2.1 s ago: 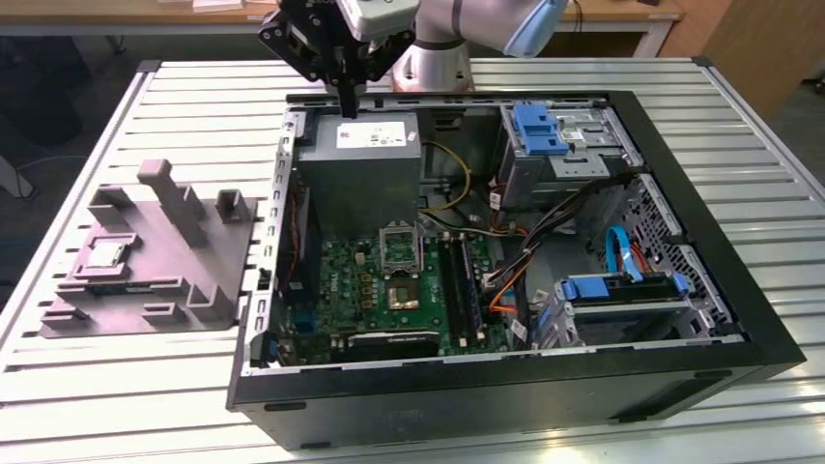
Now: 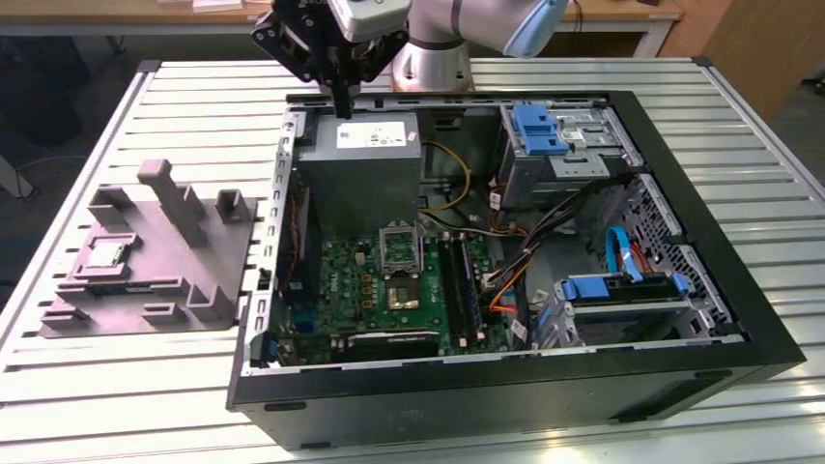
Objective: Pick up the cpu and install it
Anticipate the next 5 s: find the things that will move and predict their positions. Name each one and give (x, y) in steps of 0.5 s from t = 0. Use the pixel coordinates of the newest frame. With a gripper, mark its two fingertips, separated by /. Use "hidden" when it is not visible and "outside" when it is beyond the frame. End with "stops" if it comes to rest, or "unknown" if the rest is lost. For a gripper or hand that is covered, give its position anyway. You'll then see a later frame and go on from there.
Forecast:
gripper: (348, 118)/(347, 118) (346, 118)/(346, 118) (345, 119)/(344, 119) (343, 119)/(343, 119) (341, 119)/(340, 119) (338, 119)/(338, 119) (336, 119)/(335, 119) stops

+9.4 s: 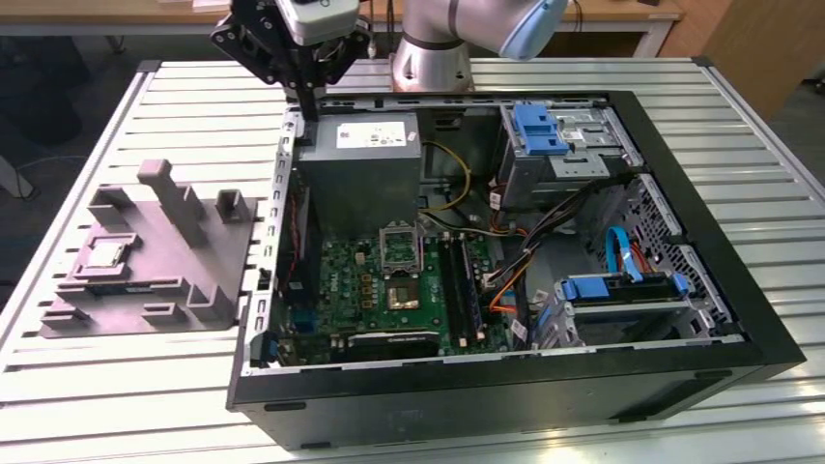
gripper: (315, 121)/(315, 121) (313, 121)/(313, 121) (311, 121)/(311, 121) (309, 121)/(309, 121) (307, 122)/(307, 122) (305, 122)/(304, 122) (303, 122)/(302, 122) (301, 122)/(300, 122) (298, 123)/(297, 123) stops

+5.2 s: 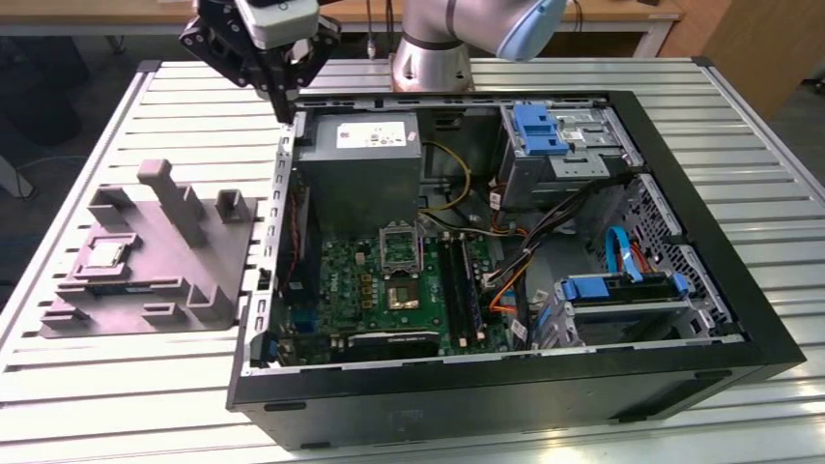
gripper: (290, 124)/(290, 124) (288, 124)/(287, 124) (286, 125)/(286, 125) (285, 125)/(284, 125) (283, 126)/(282, 126) (281, 126)/(280, 126) (278, 127)/(278, 127) (276, 127)/(275, 127) stops

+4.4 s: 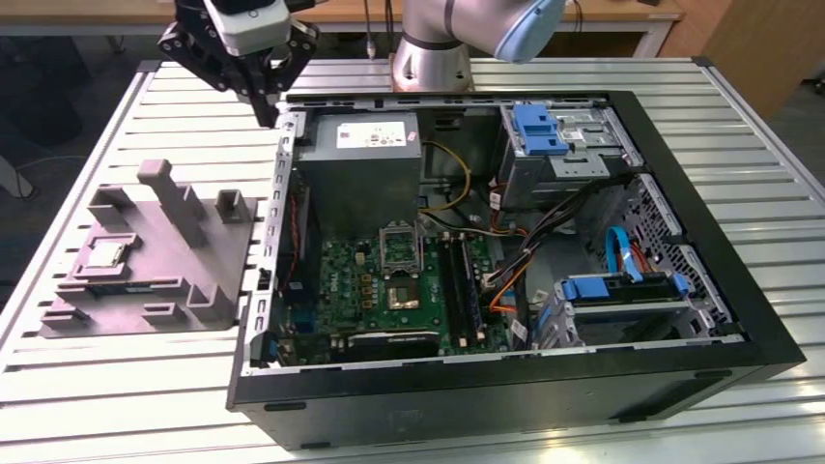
gripper: (272, 128)/(272, 128) (271, 128)/(270, 128) (269, 129)/(268, 129) (267, 129)/(266, 129) (265, 129)/(264, 129) (263, 130)/(263, 130) (262, 130)/(261, 130) stops

